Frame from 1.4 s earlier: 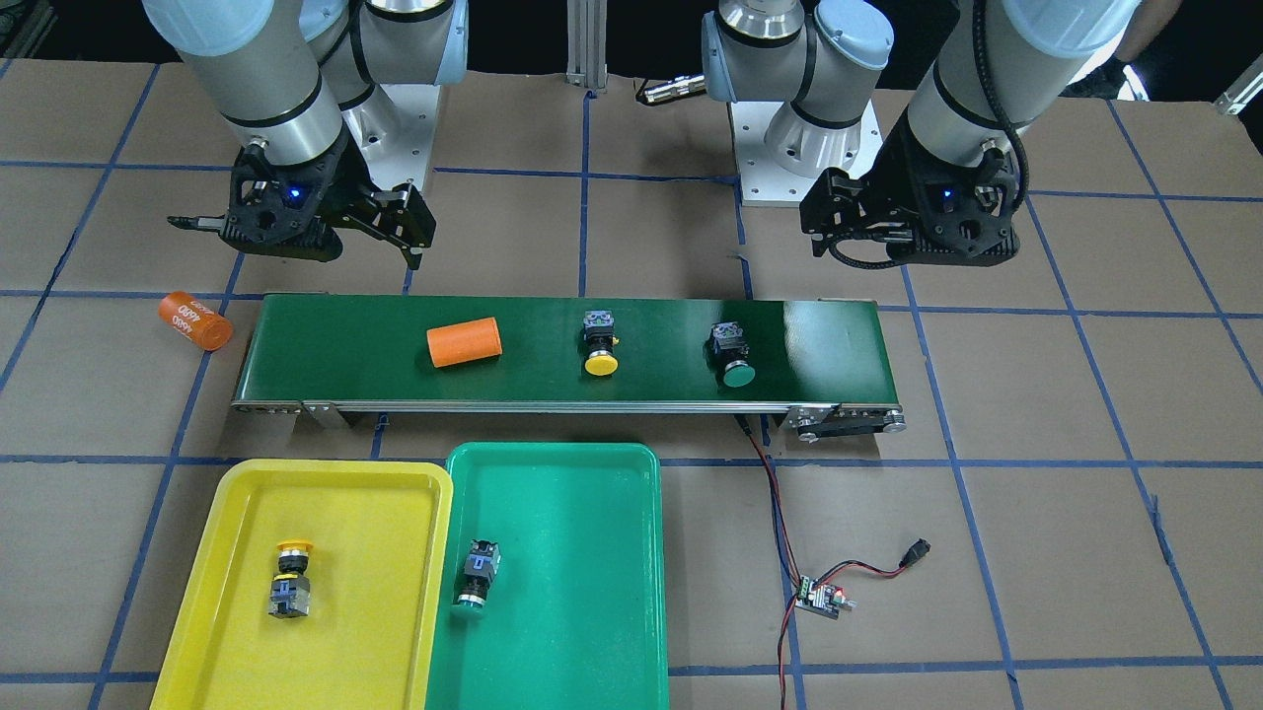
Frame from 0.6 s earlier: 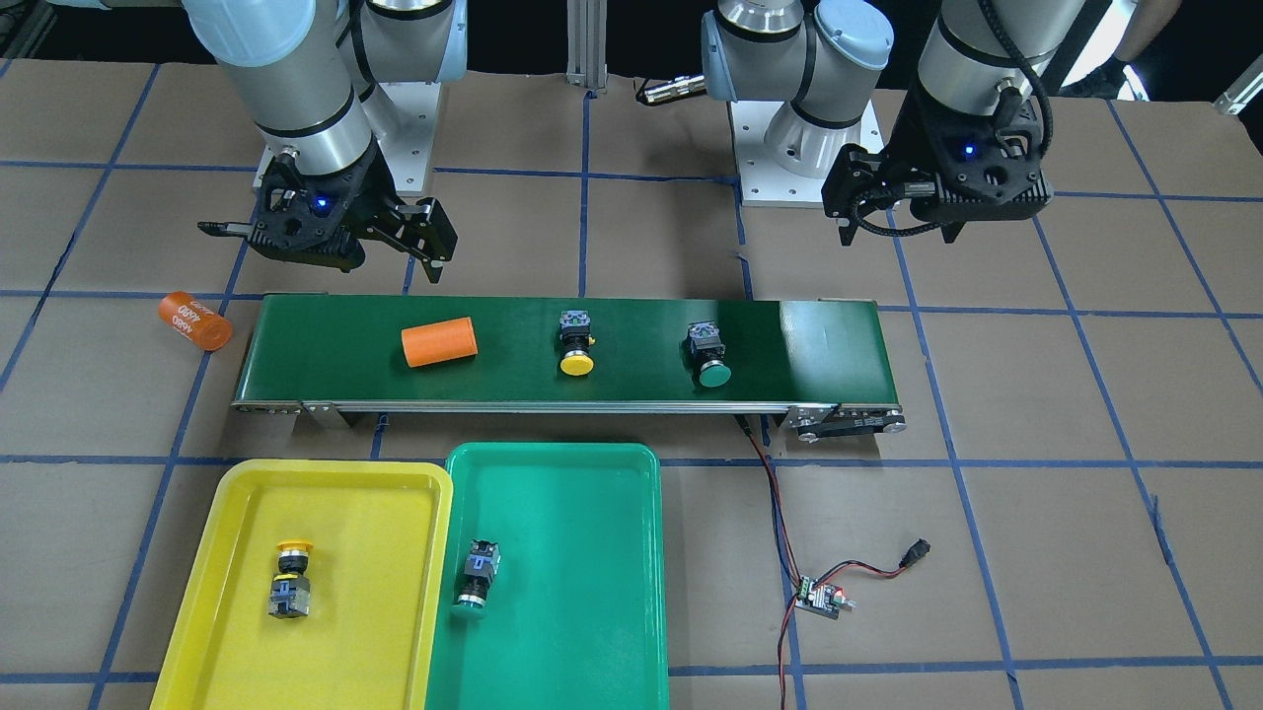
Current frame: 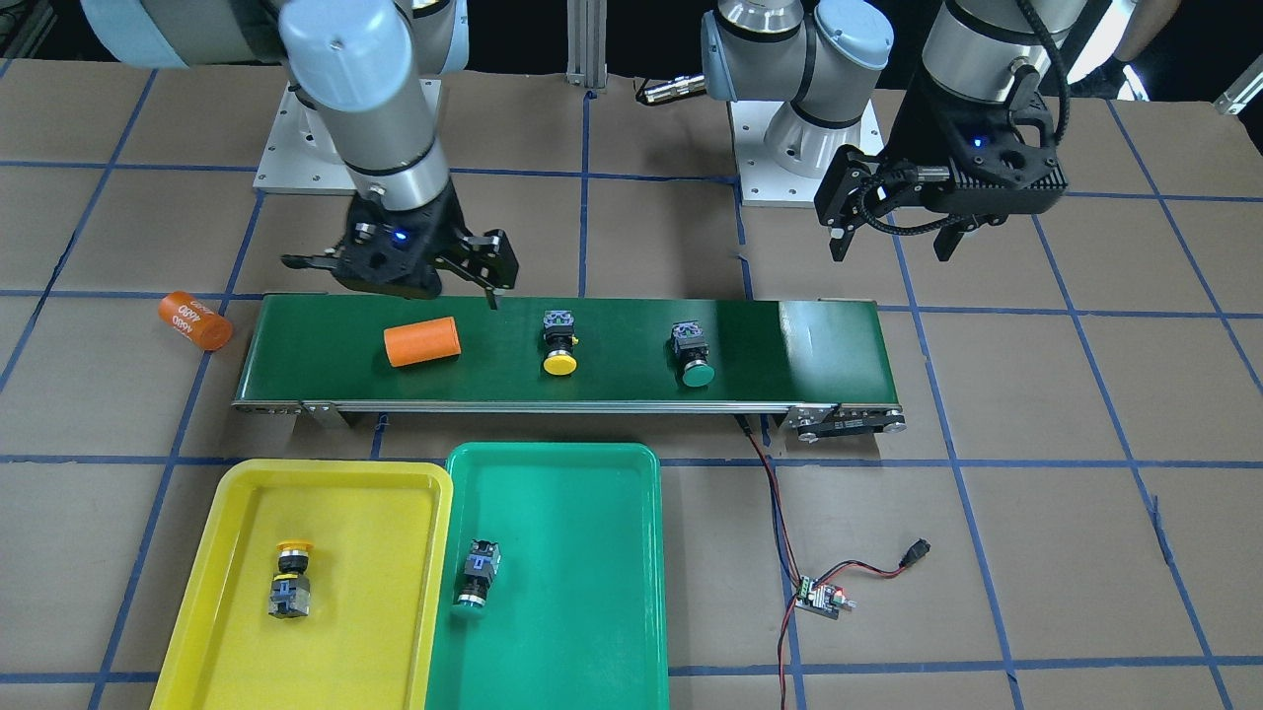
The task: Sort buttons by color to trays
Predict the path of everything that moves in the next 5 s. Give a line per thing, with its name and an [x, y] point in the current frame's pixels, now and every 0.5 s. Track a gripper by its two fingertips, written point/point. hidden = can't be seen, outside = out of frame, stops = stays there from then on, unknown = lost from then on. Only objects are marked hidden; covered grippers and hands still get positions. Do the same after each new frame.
plain orange cylinder: [422, 343] [407, 342] [391, 342] [376, 341] [360, 341] [345, 341] [330, 340] [315, 339] [299, 339] [283, 339] [267, 339]
yellow push button: [558, 343] [544, 343] [529, 343] [508, 352] [481, 370] [439, 427] [384, 519] [345, 584] stops
green push button: [691, 353] [677, 353] [663, 353] [648, 353] [634, 353] [620, 353] [605, 353] [590, 353] [574, 353] [559, 353] [544, 353]
robot's right gripper: [493, 301]/[415, 291] [570, 334]/[496, 331] [566, 339]/[496, 337] [543, 340]/[509, 339] [534, 348]/[501, 347] [408, 450]/[369, 450] [361, 556]/[319, 558] [372, 521]/[281, 523] [363, 356]/[267, 351] [427, 276]/[341, 274] [501, 304]/[423, 299]

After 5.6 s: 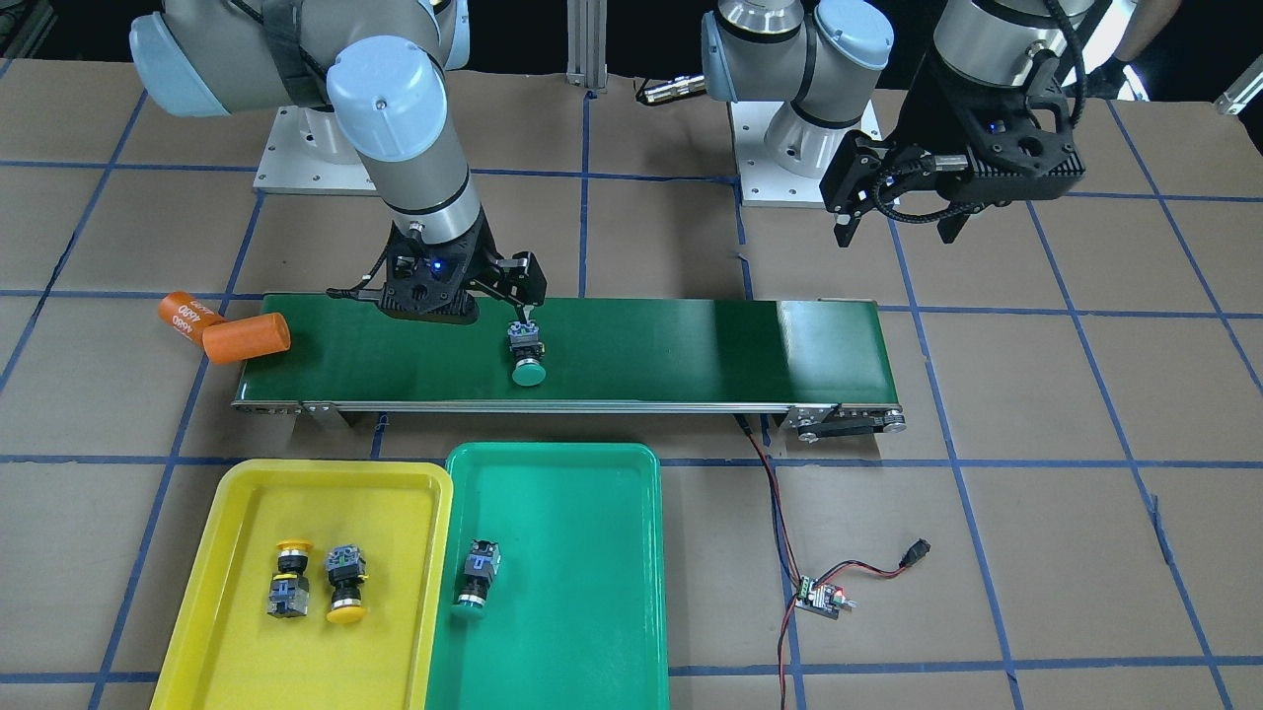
plain orange cylinder: [247, 337] [194, 389] [174, 410] stops
green push button: [525, 353] [511, 353] [498, 362] [487, 377] [475, 391] [481, 468] [502, 600] [506, 621] stops
robot's right gripper: [522, 316]/[447, 310] [522, 326]/[449, 319] [524, 340]/[454, 332] [514, 345]/[464, 338] [502, 354]/[470, 350] [505, 470]/[468, 466] [518, 586]/[478, 581] [525, 547]/[437, 536] [450, 393]/[355, 380] [383, 263]/[291, 247] [361, 226]/[271, 209]

